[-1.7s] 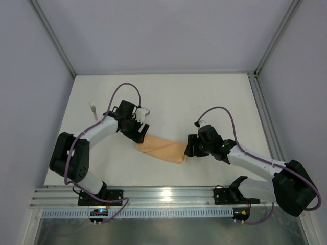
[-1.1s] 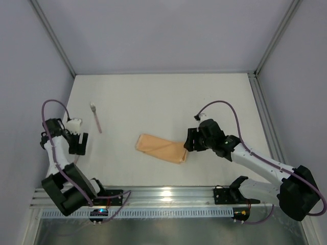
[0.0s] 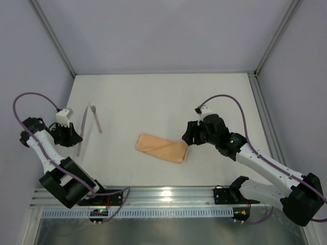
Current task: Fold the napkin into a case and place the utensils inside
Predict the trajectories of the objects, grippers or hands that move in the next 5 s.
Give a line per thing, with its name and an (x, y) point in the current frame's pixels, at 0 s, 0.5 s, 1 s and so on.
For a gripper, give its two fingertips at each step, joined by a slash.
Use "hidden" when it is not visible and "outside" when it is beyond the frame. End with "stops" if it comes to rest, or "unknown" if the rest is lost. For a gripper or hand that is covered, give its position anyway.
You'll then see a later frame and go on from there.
pink-handled knife: (82, 132) (95, 125) (108, 118) (116, 114) (116, 114) (116, 114) (122, 113) (144, 108) (149, 125) (148, 130) (150, 133)
robot's left gripper: (82, 139)/(82, 139) (103, 115)/(103, 115) (117, 127)/(117, 128) (116, 124)/(117, 124) (117, 124)/(117, 125) (117, 124)/(117, 125) (110, 122)/(117, 130) (115, 130)/(121, 134) (133, 141)/(138, 142) (138, 142)/(141, 143) (140, 144)/(140, 144)
robot's right gripper: (183, 138)/(192, 135) (140, 128)/(147, 116) (118, 122)/(122, 111) (117, 125)/(118, 117) (114, 122)/(115, 115) (113, 123)/(113, 121) (121, 116)/(121, 115) (146, 115)/(146, 114) (149, 133)/(149, 133) (149, 133)/(149, 132) (151, 134)/(152, 134)

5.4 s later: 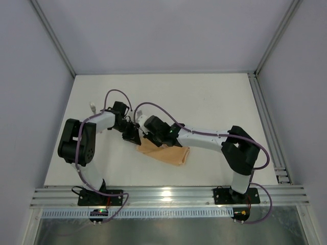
pink-handled knife: (153, 137) (154, 141) (155, 143) (155, 145) stops
pink-handled fork: (96, 118) (96, 118) (96, 118) (96, 118) (96, 118) (97, 117) (98, 116) (101, 117) (103, 118) (104, 121) (112, 128)
robot's left gripper: (141, 144)/(141, 144) (140, 144)/(140, 144) (139, 142)/(140, 142) (133, 135)/(137, 135) (114, 120)/(120, 120) (88, 119)/(103, 119) (98, 120)/(99, 120) (98, 110)/(99, 111) (102, 124)/(102, 125) (104, 126)/(104, 126) (103, 131)/(116, 140)
robot's right gripper: (155, 140)/(155, 139) (156, 142)/(156, 142) (157, 143)/(157, 143) (158, 147)/(158, 146) (156, 149)/(158, 146) (151, 146)/(157, 136) (150, 138)/(158, 128) (145, 123)/(156, 114) (107, 112)/(116, 106) (101, 116)/(103, 115) (116, 121)/(116, 121)

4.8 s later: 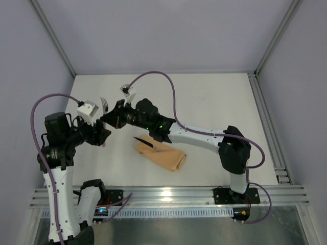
orange cloth napkin: (160, 154) (160, 154) (160, 154) (160, 154) (160, 154) (160, 154) (164, 155) (165, 156) stops
pink-handled fork: (104, 122) (121, 135) (127, 144) (124, 142) (126, 137) (130, 137) (136, 140) (141, 144) (146, 147) (150, 150) (149, 149)
robot's left gripper: (102, 127)/(111, 131) (103, 129)/(118, 140) (112, 130)/(119, 136) (110, 132)/(111, 132) (112, 127)/(112, 127) (117, 127)/(117, 128) (124, 131)/(124, 131) (127, 132)/(127, 131) (133, 139)/(133, 139) (130, 144)/(135, 142) (121, 137)/(128, 136)
robot's right gripper: (101, 118)/(101, 118) (123, 133)/(123, 133) (121, 146)/(121, 146) (120, 140)/(123, 133) (130, 138)/(135, 133) (165, 147)/(171, 144) (174, 151)/(178, 150) (180, 151)/(185, 151) (182, 152)/(188, 151) (160, 143)/(165, 140) (145, 147)/(147, 145)

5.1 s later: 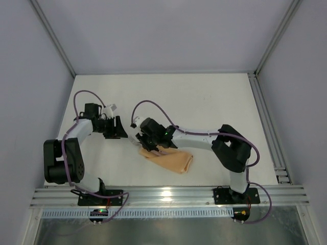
pink-handled knife: (159, 151) (159, 151) (159, 151) (160, 151) (164, 153) (166, 154) (167, 155) (167, 155) (167, 155) (167, 155) (170, 158)
pink-handled fork: (149, 148) (149, 148) (149, 148) (150, 148) (152, 150) (154, 151) (154, 152) (154, 153) (154, 153) (155, 153) (161, 157)
robot's left gripper: (121, 137)/(128, 136) (120, 137)/(127, 136) (120, 137)/(127, 136) (120, 137)/(127, 136) (120, 137)/(127, 136) (120, 136)/(127, 136) (130, 135)/(137, 136) (129, 133)/(131, 134) (133, 140)/(135, 141) (134, 146)/(136, 147) (140, 146)/(141, 148)
robot's right gripper: (144, 147)/(146, 145) (145, 149)/(147, 147) (145, 149)/(147, 146) (148, 149)/(149, 148) (151, 152)/(152, 150) (157, 154)/(158, 153) (157, 154)/(157, 153) (162, 142)/(169, 137) (206, 165)/(209, 165) (201, 172)/(201, 172) (198, 172)/(198, 172)

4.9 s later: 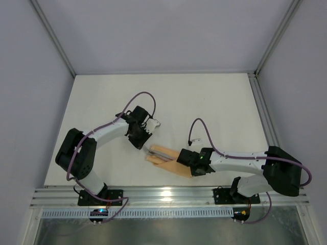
orange cloth napkin: (172, 161) (172, 161) (172, 161) (172, 161) (172, 161) (172, 161) (172, 161) (172, 162) (170, 157) (166, 137) (164, 123)
pink-handled knife: (170, 158) (171, 159) (170, 159) (170, 159) (170, 159) (170, 159) (170, 159) (170, 161) (168, 155) (164, 135) (163, 121)
pink-handled fork: (160, 157) (167, 161) (168, 162) (169, 163) (169, 163) (169, 163) (169, 163) (169, 164) (166, 158) (162, 137) (160, 122)
robot's left gripper: (139, 147)/(141, 149) (145, 151)/(146, 154) (149, 152)/(150, 155) (140, 143)/(142, 149) (117, 132)/(124, 139) (101, 142)/(112, 148) stops
robot's right gripper: (198, 172)/(198, 172) (197, 171)/(197, 171) (196, 171)/(196, 171) (200, 171)/(203, 171) (179, 143)/(187, 140) (153, 144)/(158, 140) (154, 147)/(158, 143) (155, 150)/(157, 149) (157, 143)/(157, 143) (162, 121)/(162, 121) (167, 109)/(167, 109)

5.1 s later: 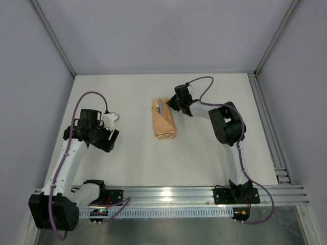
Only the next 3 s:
robot's left gripper: (102, 141)/(113, 148) (102, 141)/(112, 148) (100, 141)/(111, 147) (99, 141)/(111, 147) (99, 141)/(111, 147) (96, 140)/(108, 146) (80, 142)/(99, 147)
robot's right gripper: (167, 104)/(167, 104) (163, 98)/(168, 102) (169, 106)/(169, 106) (161, 125)/(161, 125) (164, 127)/(164, 127) (163, 124)/(168, 124) (180, 111)/(195, 112)

